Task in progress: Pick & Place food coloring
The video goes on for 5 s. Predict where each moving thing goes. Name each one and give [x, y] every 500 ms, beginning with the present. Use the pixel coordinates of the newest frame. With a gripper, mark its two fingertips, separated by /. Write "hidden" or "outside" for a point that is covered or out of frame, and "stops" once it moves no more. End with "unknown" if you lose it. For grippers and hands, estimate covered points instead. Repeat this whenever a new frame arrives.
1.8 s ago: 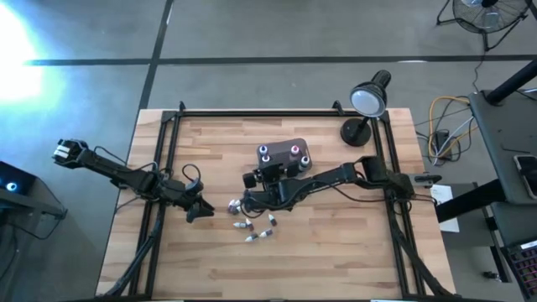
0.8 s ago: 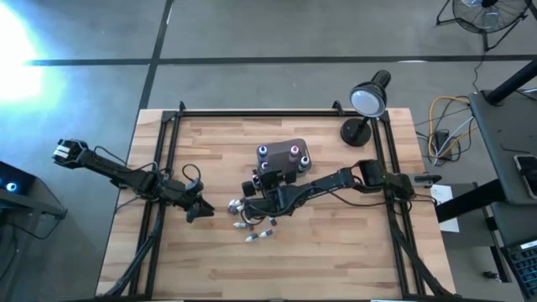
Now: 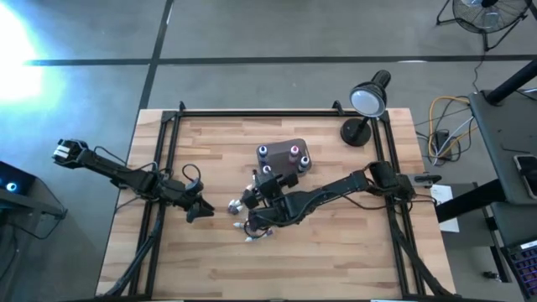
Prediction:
robot's right gripper: [257, 174]/[267, 169] [256, 201]/[265, 194] [267, 258]/[273, 248] [274, 268]/[281, 259] [269, 270]/[277, 263] [261, 258]/[269, 257] [244, 266]/[252, 265] [252, 267]/[260, 265] [247, 271]/[255, 266] [225, 271]/[228, 264] [262, 217]/[271, 212]

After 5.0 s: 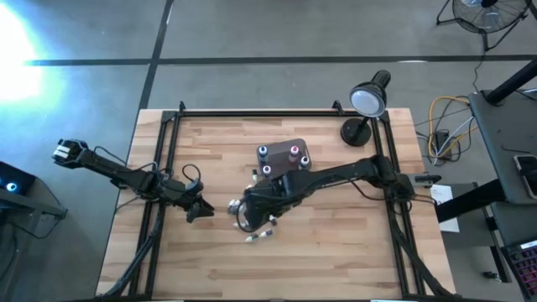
small food coloring bottle: [272, 220] [272, 220] [272, 220] hidden [284, 252] [283, 253] [284, 253] [284, 253] hidden hidden hidden
robot's right gripper: [262, 217]/[271, 212] [269, 218]/[278, 213] [268, 218]/[274, 214] [271, 217]/[275, 215] [268, 214]/[268, 214] [275, 235]/[279, 231] [279, 251]/[289, 242] [277, 256]/[285, 247] [282, 251]/[286, 246] [281, 249]/[282, 248] [277, 173]/[279, 173]

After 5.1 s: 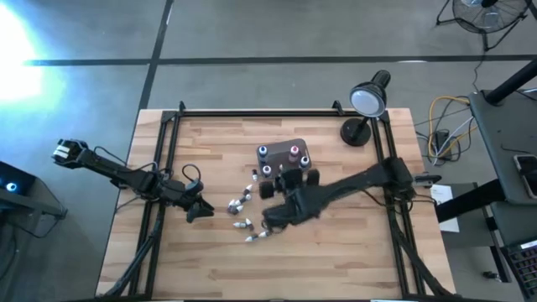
small food coloring bottle: [232, 206] [232, 206] [232, 206] [232, 206] [232, 206] [232, 206] hidden hidden hidden hidden [258, 163]
robot's left gripper: [215, 210]/[215, 214] [215, 210]/[215, 214] [214, 210]/[215, 214] [215, 209]/[215, 213] [219, 189]/[221, 189] [217, 197]/[220, 197] [218, 201]/[223, 202] [230, 205]/[235, 207] [231, 203]/[236, 207] [231, 199]/[233, 201] [250, 167]/[252, 168]
robot's right gripper: [280, 166]/[282, 166] [293, 160]/[295, 160] [285, 149]/[288, 149] [272, 200]/[276, 193] [274, 211]/[279, 203] [280, 211]/[285, 202] [291, 210]/[295, 201] [295, 211]/[300, 203] [295, 211]/[300, 203] [294, 208]/[298, 200] [297, 190]/[302, 185]

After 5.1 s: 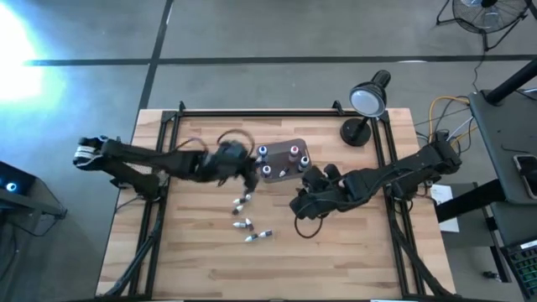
small food coloring bottle: [258, 163] hidden hidden [271, 160] [271, 160] [271, 160] hidden [272, 161] stops
small food coloring bottle: [266, 234] [266, 234] hidden hidden hidden hidden hidden [276, 165] stops
robot's left gripper: [259, 155]/[260, 157] [273, 141]/[277, 146] [246, 176]/[248, 184] [220, 198]/[223, 204] [214, 204]/[217, 210] [220, 206]/[223, 211] [226, 198]/[229, 202] [228, 200]/[232, 203] [236, 210]/[241, 215] [243, 206]/[247, 210] [243, 203]/[243, 203]
robot's right gripper: [298, 189]/[303, 183] [305, 195]/[310, 189] [292, 226]/[292, 218] [267, 244]/[265, 234] [266, 239]/[264, 231] [259, 218]/[260, 216] [279, 161]/[281, 157] [281, 167]/[286, 154] [298, 184]/[307, 171] [301, 187]/[309, 176] [302, 187]/[309, 176]

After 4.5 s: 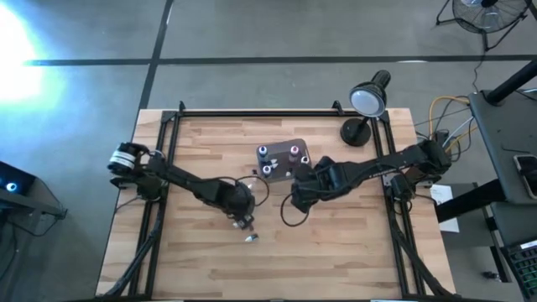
robot's left gripper: [243, 206]/[247, 210] [243, 203]/[243, 203] [237, 202]/[239, 203] [236, 205]/[240, 208] [235, 208]/[239, 211] [235, 210]/[235, 210] [261, 168]/[261, 169] [278, 139]/[281, 142] [239, 172]/[242, 178] [236, 185]/[242, 188] [239, 186]/[244, 188]
robot's right gripper: [301, 187]/[309, 176] [302, 187]/[309, 176] [303, 186]/[311, 176] [303, 184]/[311, 174] [305, 184]/[312, 174] [305, 181]/[313, 171] [308, 164]/[318, 155] [313, 161]/[323, 152] [311, 173]/[320, 164] [305, 179]/[314, 170] [304, 179]/[313, 171]

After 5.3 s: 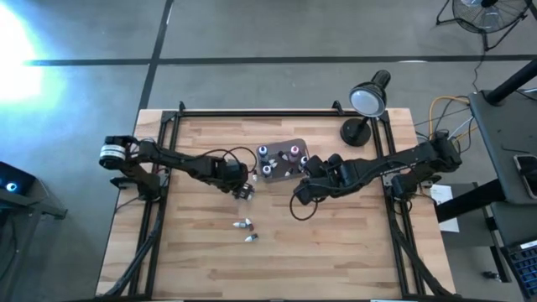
small food coloring bottle: hidden hidden hidden hidden [274, 149] [283, 163] stops
robot's left gripper: [238, 188]/[243, 190] [239, 191]/[244, 193] [237, 192]/[241, 194] [244, 179]/[246, 180] [273, 146]/[275, 148] [275, 142]/[279, 148] [247, 183]/[248, 191] [249, 192]/[250, 199] [250, 192]/[251, 200] stops

